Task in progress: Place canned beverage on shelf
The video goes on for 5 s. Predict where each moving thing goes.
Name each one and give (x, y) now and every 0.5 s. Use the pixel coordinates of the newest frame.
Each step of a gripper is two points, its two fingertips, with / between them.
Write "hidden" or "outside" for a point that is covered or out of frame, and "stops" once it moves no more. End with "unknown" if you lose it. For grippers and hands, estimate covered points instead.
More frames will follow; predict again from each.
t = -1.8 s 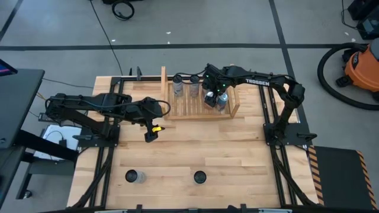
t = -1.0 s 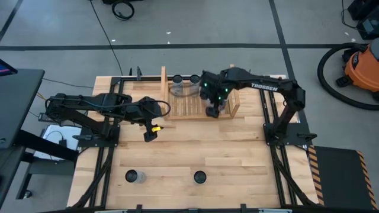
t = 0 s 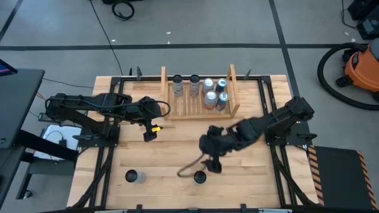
silver can with black top: (200, 177) (200, 177) (200, 177) (200, 177) hidden hidden hidden hidden hidden hidden (195, 102)
robot's left gripper: (161, 115)/(163, 127) (160, 115)/(163, 127) (159, 120)/(161, 133) (159, 126)/(160, 138) stops
robot's right gripper: (202, 162)/(203, 144) (200, 178)/(202, 160) (197, 186)/(200, 168) (196, 189)/(200, 171) (195, 185)/(198, 172) (191, 174)/(194, 162) (188, 135)/(190, 124) (191, 112)/(193, 103) (193, 104)/(194, 95) stops

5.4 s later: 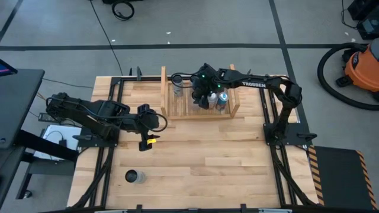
robot's left gripper: (159, 123)/(160, 136) (159, 123)/(160, 136) (159, 123)/(160, 136) (156, 120)/(158, 132) (152, 132)/(157, 143) (146, 145)/(153, 152) (135, 159)/(144, 164) (130, 170)/(141, 175) (127, 171)/(138, 176) (128, 172)/(139, 177) (128, 174)/(139, 179)
robot's right gripper: (193, 103)/(194, 94) (191, 102)/(192, 92) (191, 101)/(192, 90) (192, 93)/(194, 82) (199, 94)/(200, 82) (203, 99)/(204, 87) (205, 101)/(206, 90) (204, 107)/(204, 96) (203, 116)/(202, 104) stops

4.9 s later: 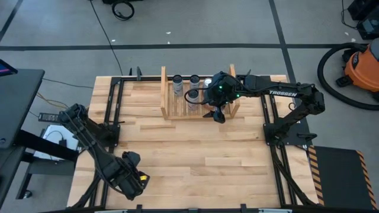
silver can with black top: hidden hidden hidden hidden hidden hidden (170, 122) (174, 117) (178, 101) stops
robot's left gripper: (128, 173)/(139, 178) (128, 175)/(139, 180) (132, 170)/(140, 177) (137, 159)/(144, 167) (147, 141)/(152, 150) (156, 124)/(160, 133) (164, 114)/(167, 122) (168, 109)/(170, 118) (170, 92)/(172, 101) (169, 90)/(171, 99) (173, 91)/(174, 99)
robot's right gripper: (203, 117)/(201, 105) (203, 117)/(201, 105) (203, 117)/(202, 105) (203, 117)/(202, 105) (206, 109)/(205, 96) (208, 103)/(208, 91) (209, 98)/(210, 86) (210, 94)/(211, 83) stops

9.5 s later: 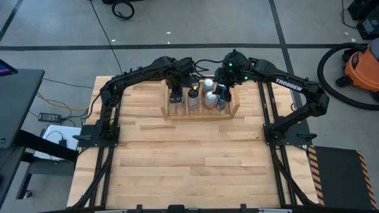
robot's left gripper: (179, 87)/(179, 96) (179, 88)/(180, 97) (178, 89)/(178, 98) (179, 87)/(180, 98) (181, 79)/(182, 91) (178, 74)/(181, 86) (173, 77)/(176, 89) stops
robot's right gripper: (212, 94)/(213, 82) (213, 95)/(214, 83) (213, 95)/(214, 83) (213, 95)/(214, 83) (213, 95)/(214, 83) (204, 94)/(203, 81) (197, 100)/(197, 89) (192, 97)/(196, 86) (194, 102)/(194, 90) stops

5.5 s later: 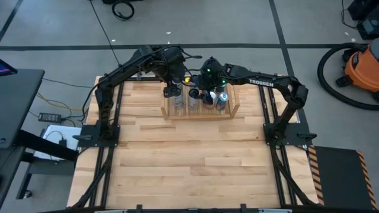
robot's left gripper: (173, 77)/(175, 89) (173, 77)/(175, 89) (173, 77)/(175, 89) (173, 77)/(175, 89) (173, 77)/(175, 89) (173, 77)/(176, 89) (170, 71)/(173, 84) (168, 66)/(172, 79) stops
robot's right gripper: (195, 99)/(194, 88) (193, 100)/(193, 89) (195, 98)/(195, 87) (197, 97)/(197, 86) (195, 99)/(195, 88) (194, 98)/(196, 90) (192, 99)/(195, 91) (192, 98)/(198, 91) (193, 97)/(201, 92) (192, 98)/(201, 93) (189, 98)/(198, 93)

